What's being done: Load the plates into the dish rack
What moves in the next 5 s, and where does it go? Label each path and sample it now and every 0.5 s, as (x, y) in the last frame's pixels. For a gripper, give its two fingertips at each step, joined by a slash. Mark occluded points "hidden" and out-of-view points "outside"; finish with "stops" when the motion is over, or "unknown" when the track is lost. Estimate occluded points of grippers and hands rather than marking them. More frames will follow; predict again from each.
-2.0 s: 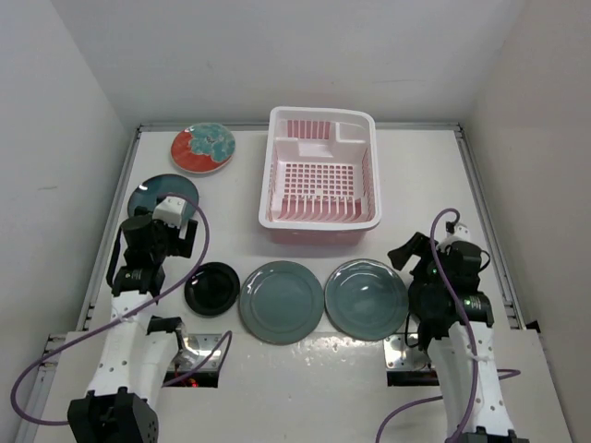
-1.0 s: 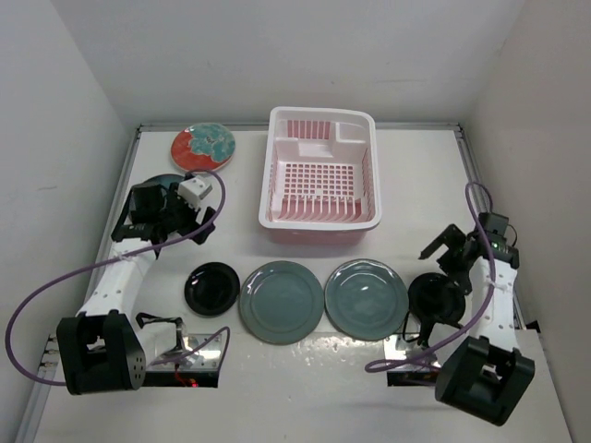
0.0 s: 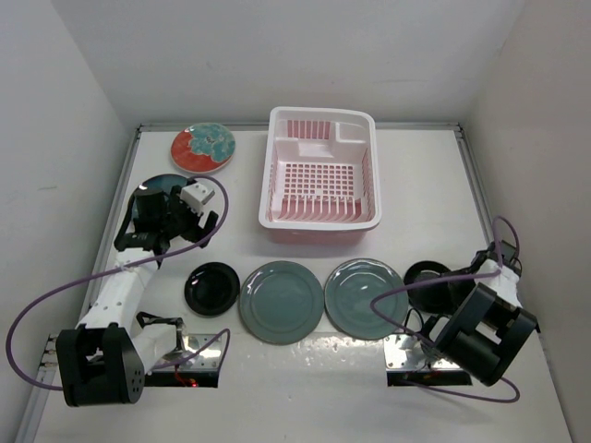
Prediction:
small black plate: (430, 286) (416, 263) (410, 254) (421, 242) (423, 201) (405, 163) (365, 178) (365, 189) (361, 195) stops
robot's left gripper: (196, 211)/(218, 228) (196, 207)/(218, 225) (194, 206)/(216, 224) (193, 206)/(216, 223) (194, 207)/(217, 224) (191, 169)/(216, 183) (194, 158)/(220, 170) (195, 161)/(220, 173) (194, 163)/(219, 175) (195, 163)/(220, 175) (205, 165)/(229, 178)
robot's right gripper: (439, 291)/(447, 313) (432, 263)/(438, 276) (430, 254)/(433, 263) (438, 257)/(438, 257) (463, 217)/(464, 218) (427, 155)/(429, 155) (377, 161)/(378, 160) (374, 173)/(375, 172) (367, 185)/(367, 185) (356, 199)/(369, 194) (342, 180)/(379, 175)

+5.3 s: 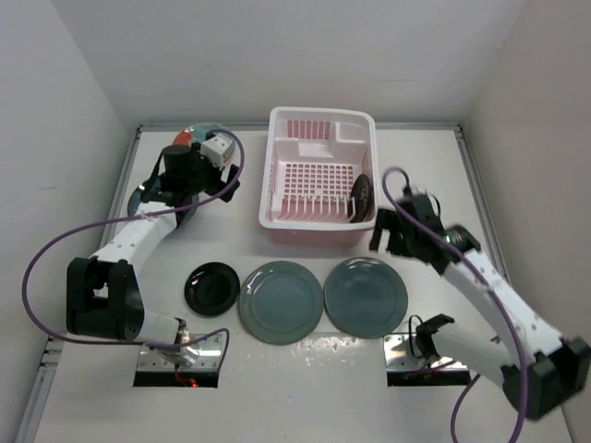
small black plate: (211, 288) (211, 288) (211, 288) (208, 295) (205, 300) (215, 266) (238, 232) (280, 185) (336, 171) (354, 184) (351, 193)
robot's left gripper: (217, 168)/(240, 183) (218, 185)/(243, 201) (214, 243)/(221, 268) (202, 267)/(205, 292) (203, 281)/(203, 281) (208, 244)/(208, 244) (227, 208)/(227, 208) (227, 166)/(237, 183) (193, 139)/(216, 149) (196, 155)/(218, 164) (196, 159)/(219, 167)
robot's right gripper: (370, 243)/(403, 248) (374, 278)/(401, 293) (375, 251)/(404, 260) (378, 252)/(408, 258) (374, 245)/(403, 249) (331, 228)/(355, 221) (246, 221)/(263, 205) (275, 190)/(277, 189) (363, 152)/(366, 152) (364, 170)/(366, 170) (359, 181)/(361, 181)

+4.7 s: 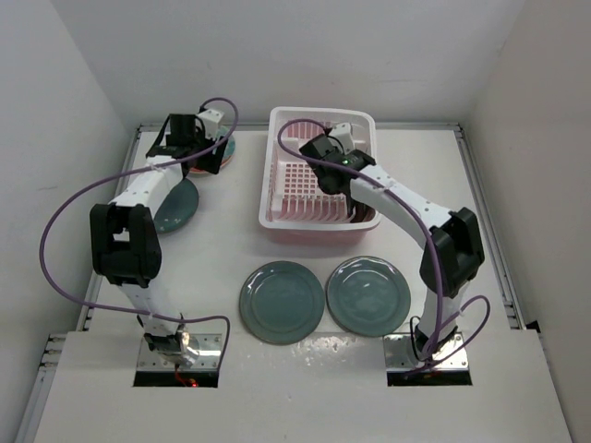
large grey-green plate: (368, 295) (368, 295) (368, 295) (368, 295) (368, 295) (368, 295) (367, 294) (359, 289) (357, 283) (368, 280) (367, 277)
robot's left gripper: (196, 155)/(218, 164) (197, 157)/(219, 165) (197, 156)/(219, 164) (200, 156)/(222, 164) (206, 156)/(228, 165) (218, 155)/(238, 165) (228, 152)/(248, 163) (239, 155)/(258, 167) (240, 152)/(259, 167) (245, 169)/(262, 187) (266, 186)/(274, 208)
robot's right gripper: (358, 179)/(360, 179) (358, 185)/(360, 184) (354, 196)/(363, 194) (336, 189)/(365, 184) (373, 183)/(398, 193) (390, 265)/(416, 287) (389, 286)/(406, 296) (387, 292)/(395, 297) (391, 285)/(395, 288) (404, 280)/(405, 281) (402, 282)/(403, 283)

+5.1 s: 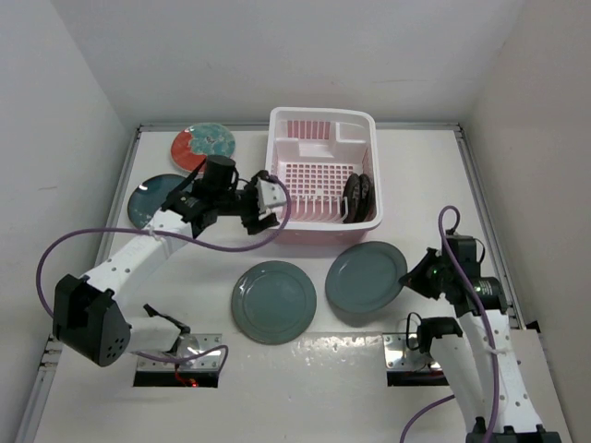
large grey-green plate: (366, 277) (368, 271) (374, 272) (378, 271) (380, 271) (383, 273) (404, 249) (446, 211) (380, 135) (338, 160) (343, 174)
robot's left gripper: (276, 197)/(280, 223) (324, 239)/(317, 269) (352, 284)/(344, 316) (351, 293)/(350, 300) (353, 291)/(352, 298) (363, 290)/(362, 296) (374, 281)/(371, 311) (394, 204)/(397, 236) (262, 98)/(285, 112) (209, 142)/(233, 147) (198, 142)/(222, 146)
robot's right gripper: (402, 280)/(403, 281) (402, 274)/(403, 274) (406, 276)/(406, 277) (408, 275)/(408, 276) (410, 276)/(411, 277) (389, 284)/(399, 295) (422, 277)/(424, 279) (460, 218)/(464, 219) (406, 125)/(410, 125) (344, 160)/(347, 160) (352, 179)/(355, 179)

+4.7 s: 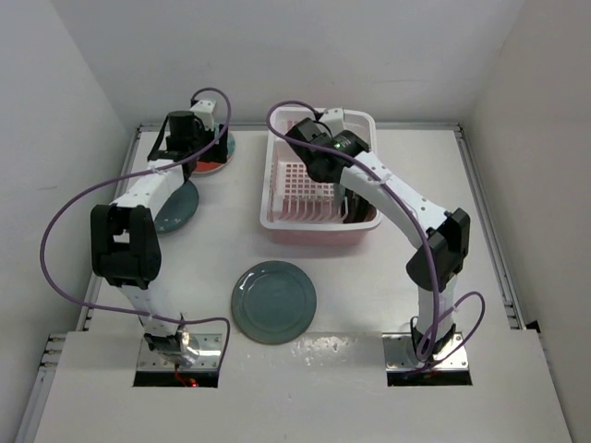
large grey-green plate: (340, 169) (345, 178) (349, 185) stops
large grey-green plate: (273, 302) (273, 302) (273, 302) (273, 302) (273, 302) (273, 302) (273, 302) (273, 302) (273, 302) (264, 302) (256, 300)
robot's left gripper: (202, 146)/(226, 150) (200, 146)/(224, 150) (201, 148)/(225, 152) (204, 152)/(227, 156) (205, 152)/(229, 156) (207, 153)/(231, 158) (211, 148)/(233, 156) (188, 160)/(212, 171) (168, 197)/(196, 208) (167, 204)/(196, 214) (167, 205)/(196, 215)
robot's right gripper: (345, 170)/(348, 170) (353, 182)/(355, 182) (353, 191)/(356, 191) (353, 193)/(357, 193) (352, 203)/(365, 203) (341, 188)/(369, 188) (332, 173)/(367, 165) (313, 241)/(339, 225) (312, 306)/(336, 296) (292, 299)/(304, 296) (295, 300)/(296, 300)

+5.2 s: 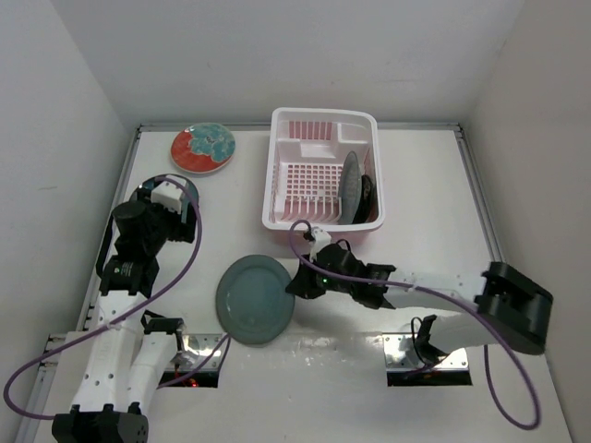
large grey-green plate: (255, 299) (291, 274) (281, 286) (279, 295) (281, 294) (284, 278) (300, 167) (329, 173) (338, 176) (338, 177) (340, 182)
robot's left gripper: (167, 205)/(196, 215) (173, 202)/(201, 212) (242, 224)/(251, 253) (266, 263)/(265, 266) (265, 270)/(265, 271) (261, 230)/(262, 260) (202, 138)/(233, 161) (197, 160)/(227, 171) (187, 159)/(217, 167) stops
robot's right gripper: (288, 288)/(289, 287) (300, 246)/(301, 246) (294, 255)/(295, 254) (284, 263)/(285, 263) (278, 280)/(293, 262) (291, 273)/(293, 270) (304, 167)/(308, 165) (342, 170)/(346, 169) (339, 168)/(343, 168) (342, 172)/(346, 171) (340, 181)/(344, 181)

